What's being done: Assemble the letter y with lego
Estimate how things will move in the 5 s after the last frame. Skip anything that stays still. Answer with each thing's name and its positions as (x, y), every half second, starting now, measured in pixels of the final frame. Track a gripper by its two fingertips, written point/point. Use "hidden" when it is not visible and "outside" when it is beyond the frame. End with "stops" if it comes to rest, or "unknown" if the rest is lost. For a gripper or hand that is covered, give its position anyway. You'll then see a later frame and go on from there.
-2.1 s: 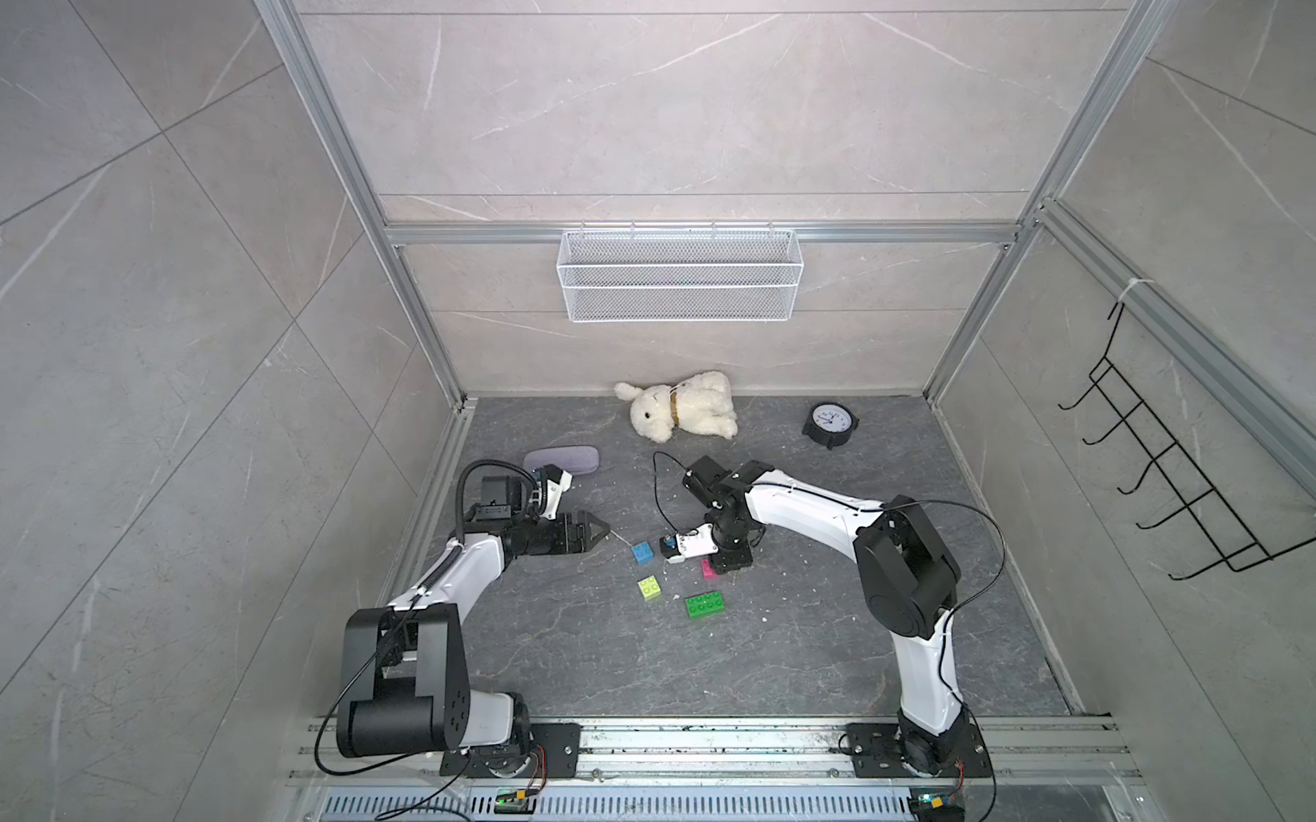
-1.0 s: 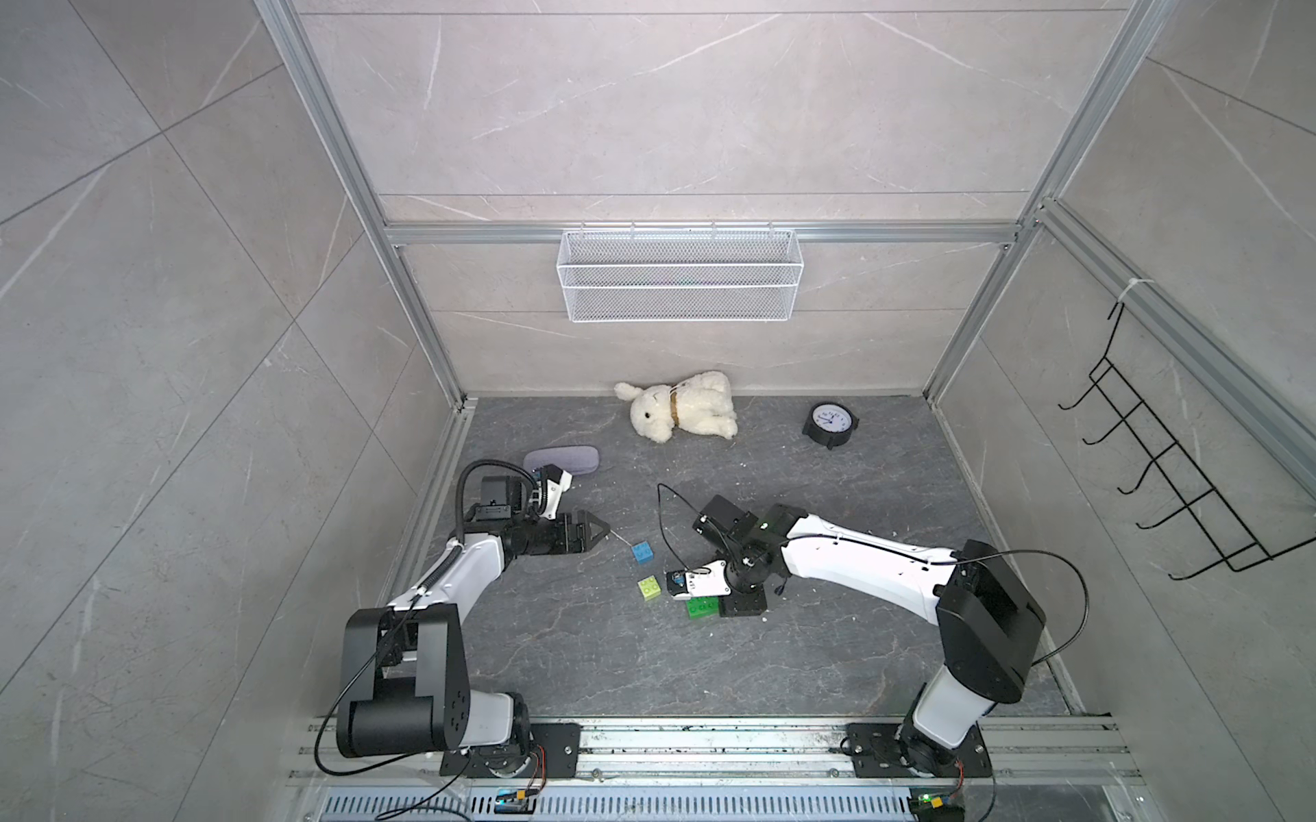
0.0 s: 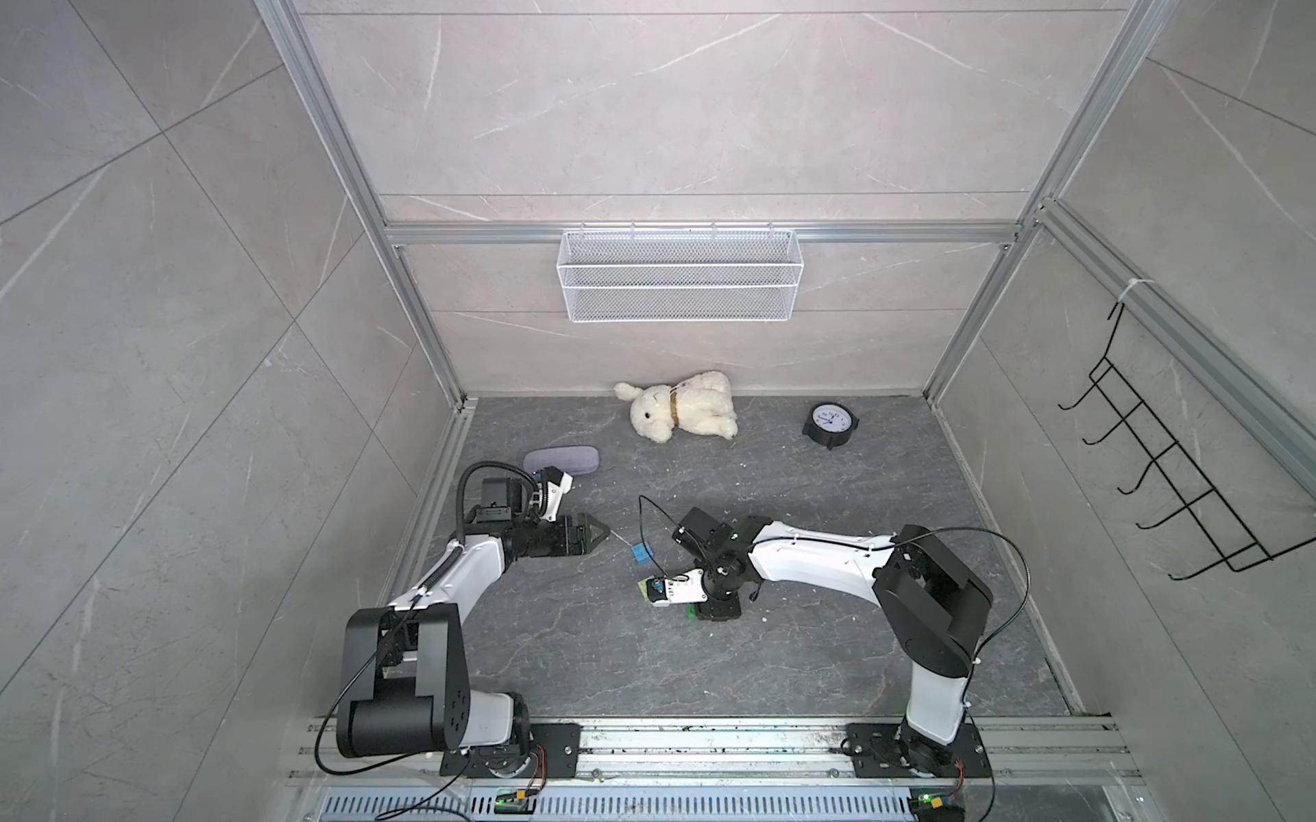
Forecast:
long green lego brick: (707, 608) (726, 613) (745, 618) stops
robot's left gripper: (577, 534)/(608, 531) (577, 534)/(608, 531) (575, 534)/(607, 531) (534, 530)/(572, 522) (529, 529)/(567, 520) (529, 528)/(567, 520) (529, 528)/(567, 520) (529, 528)/(567, 519) (530, 528)/(567, 519) (546, 524)/(580, 517) (590, 535)/(622, 534)
robot's right gripper: (702, 617)/(700, 600) (743, 629)/(742, 612) (726, 606)/(728, 577) (649, 525)/(670, 511) (621, 540)/(645, 528) (629, 560)/(653, 548) (631, 555)/(652, 545) (628, 555)/(651, 546) (632, 548)/(650, 542) (649, 550)/(662, 541) (724, 605)/(729, 588)

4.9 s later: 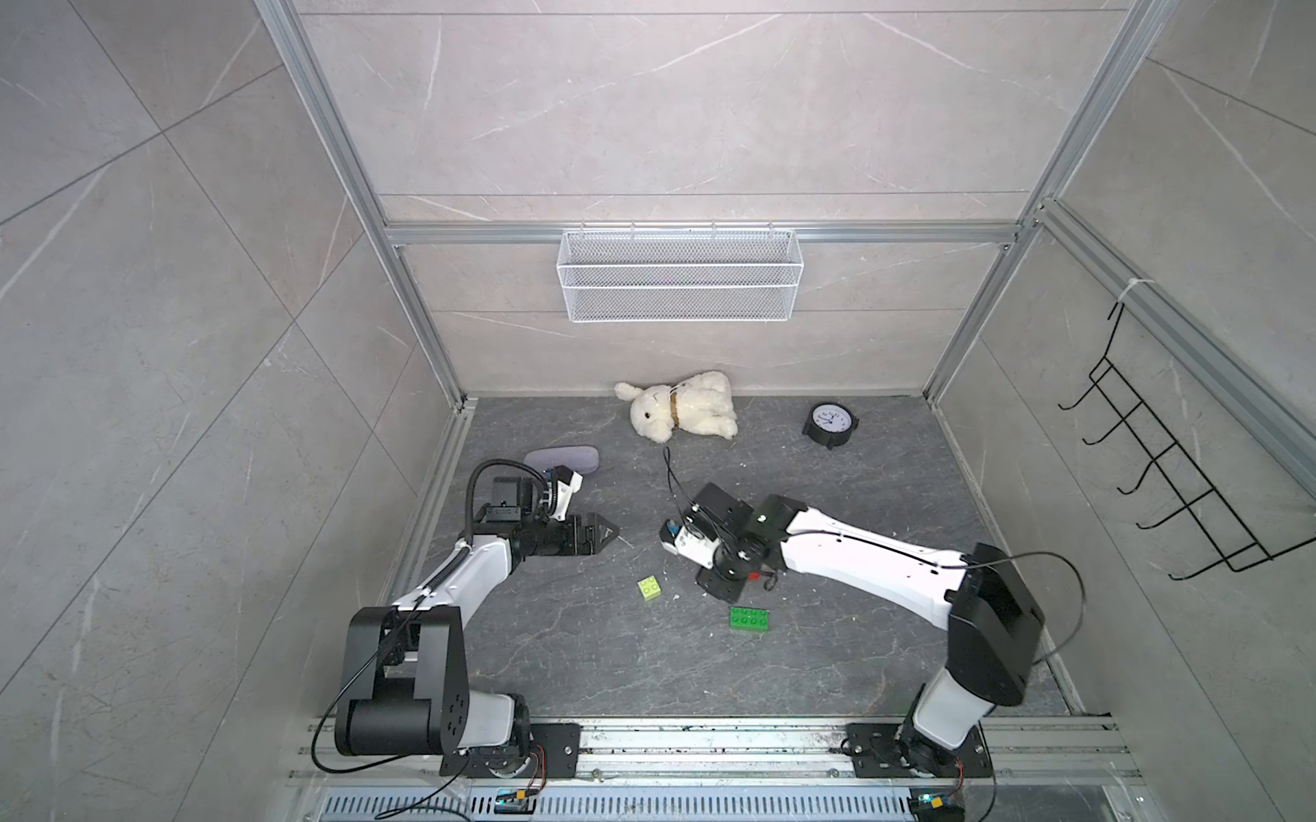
robot's right gripper: (708, 588)/(715, 572) (732, 614)/(733, 597) (732, 621)/(732, 604) (733, 624)/(733, 607) (734, 623)/(734, 606) (732, 620)/(733, 604) (731, 620)/(732, 604) (728, 620)/(730, 604) stops

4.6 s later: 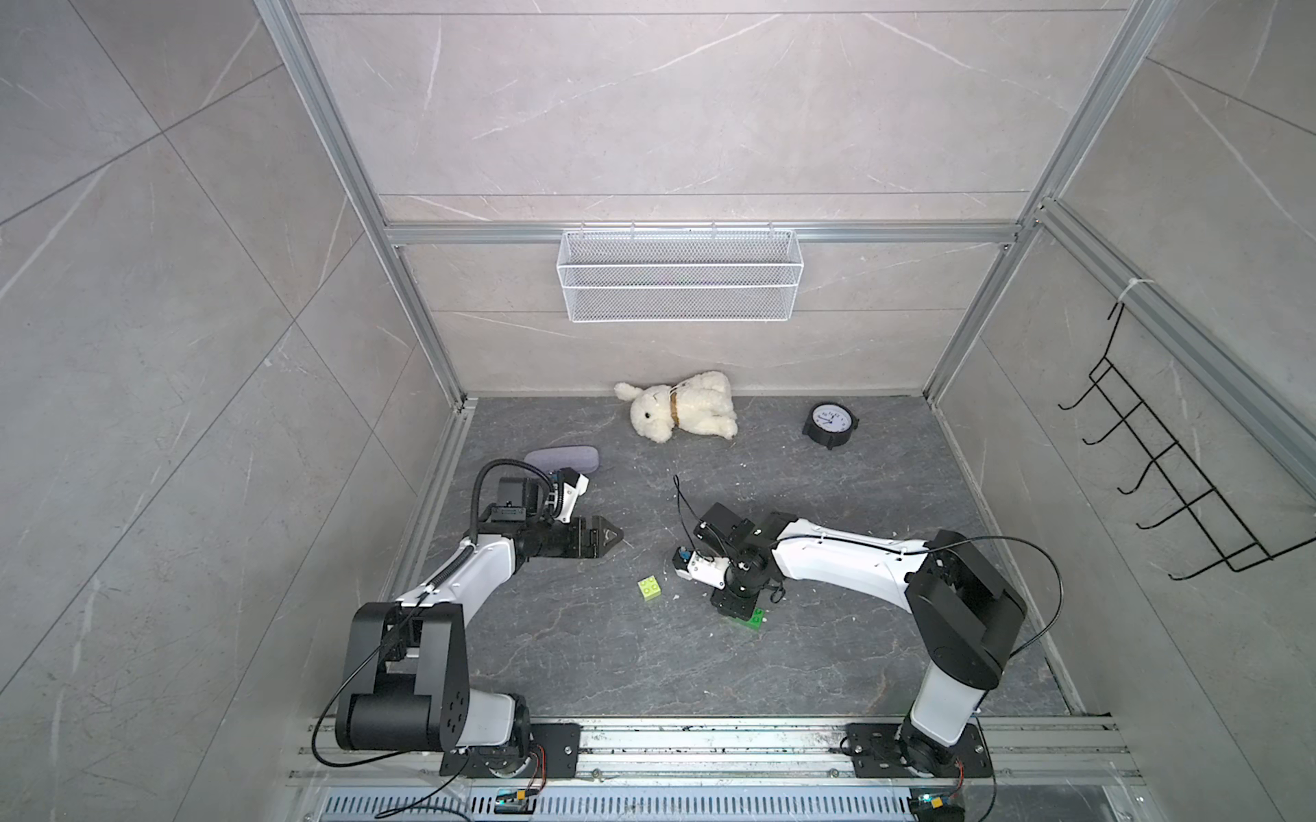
robot's left gripper: (590, 536)/(621, 535) (589, 535)/(621, 535) (589, 536)/(621, 535) (589, 535)/(621, 535) (589, 535)/(621, 535) (589, 535)/(621, 535) (589, 535)/(621, 535) (588, 535)/(620, 535) (578, 532)/(610, 530) (540, 526)/(576, 518) (536, 527)/(573, 519)
robot's right gripper: (725, 612)/(731, 597) (725, 610)/(732, 595) (737, 617)/(751, 587) (724, 595)/(741, 570) (725, 605)/(741, 582) (727, 607)/(740, 589) (731, 608)/(741, 595) (717, 604)/(724, 589) (702, 591)/(713, 567) (654, 568)/(676, 552) (628, 592)/(654, 580)

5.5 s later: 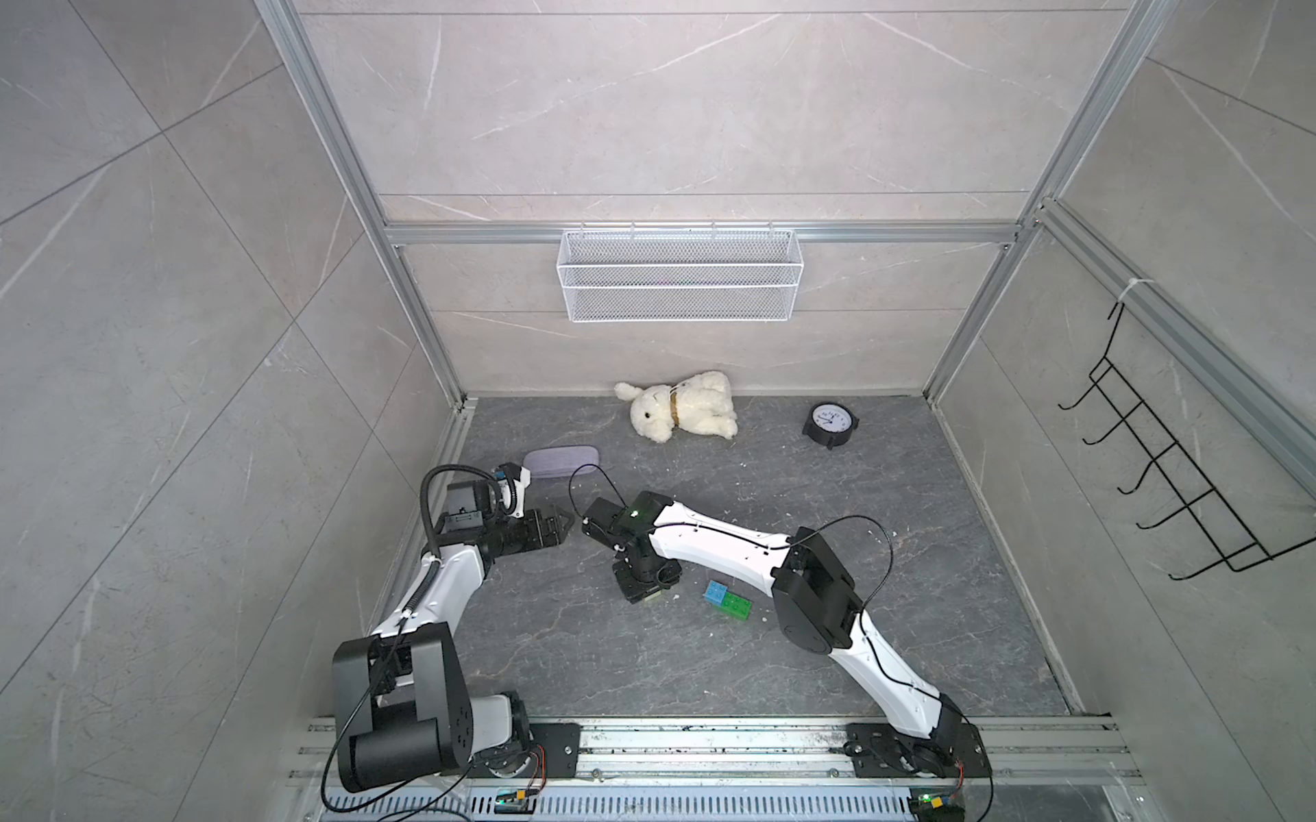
robot's left gripper: (536, 526)/(573, 519) (536, 528)/(573, 520) (566, 529)/(598, 524) (604, 546)/(634, 545) (603, 546)/(634, 545) (603, 546)/(633, 545) (602, 545)/(632, 545) (599, 540)/(631, 541) (592, 537)/(624, 538) (578, 528)/(612, 529) (578, 531)/(612, 530)
robot's right gripper: (639, 596)/(661, 585) (639, 589)/(654, 582) (666, 588)/(679, 577) (748, 620)/(754, 604) stops

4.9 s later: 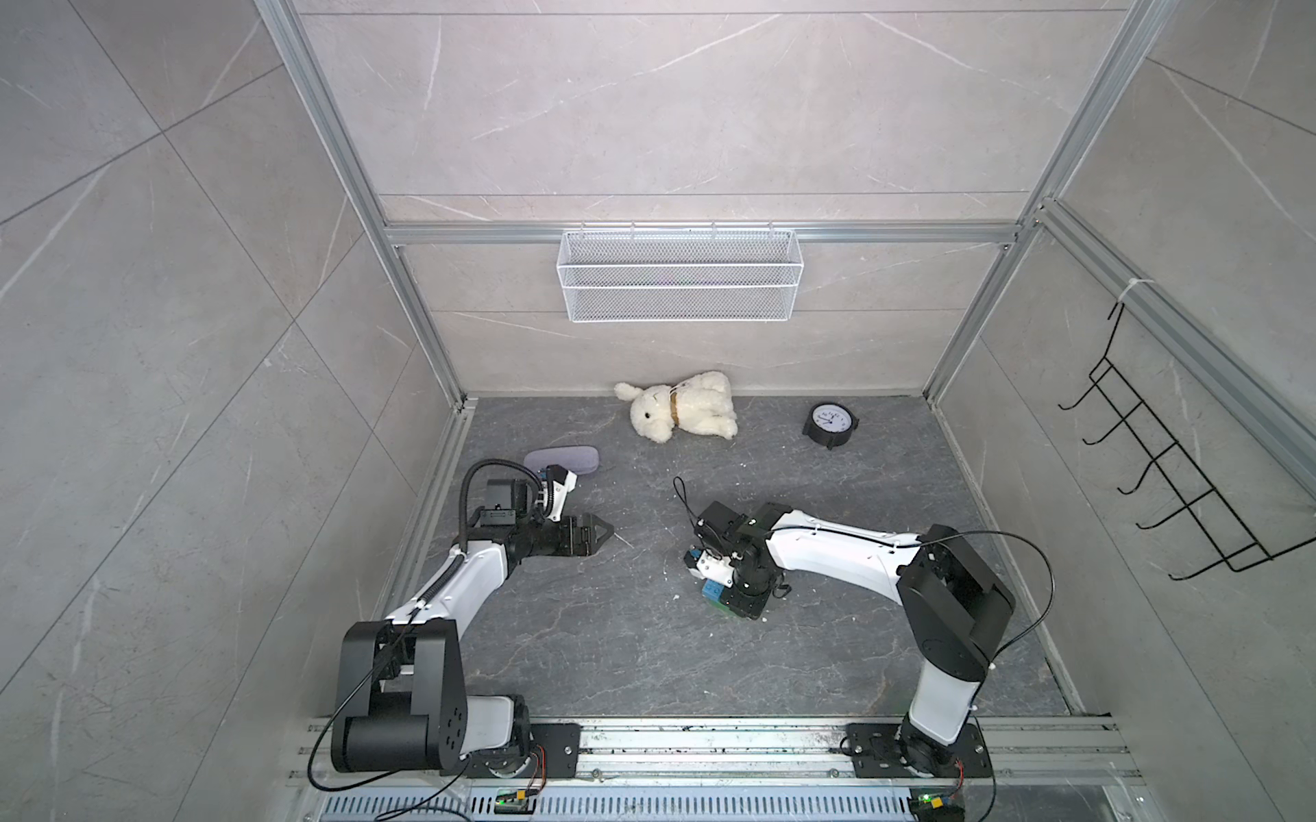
pink, orange and red lego assembly: hidden (738, 565) (738, 565) (734, 564) (716, 564) (698, 565) stops
robot's left gripper: (578, 530)/(612, 530) (578, 531)/(612, 531) (580, 533)/(612, 532) (580, 533)/(613, 532) (582, 534)/(614, 531) (601, 534)/(628, 531) (654, 539)/(670, 532) (660, 575)/(677, 566) stops
robot's right gripper: (743, 615)/(749, 601) (743, 616)/(757, 588) (731, 549)/(763, 544) (730, 557)/(763, 566) (716, 550)/(746, 562) (686, 541)/(716, 552) (705, 528)/(732, 539) (706, 538)/(732, 549) (705, 546)/(730, 558) stops

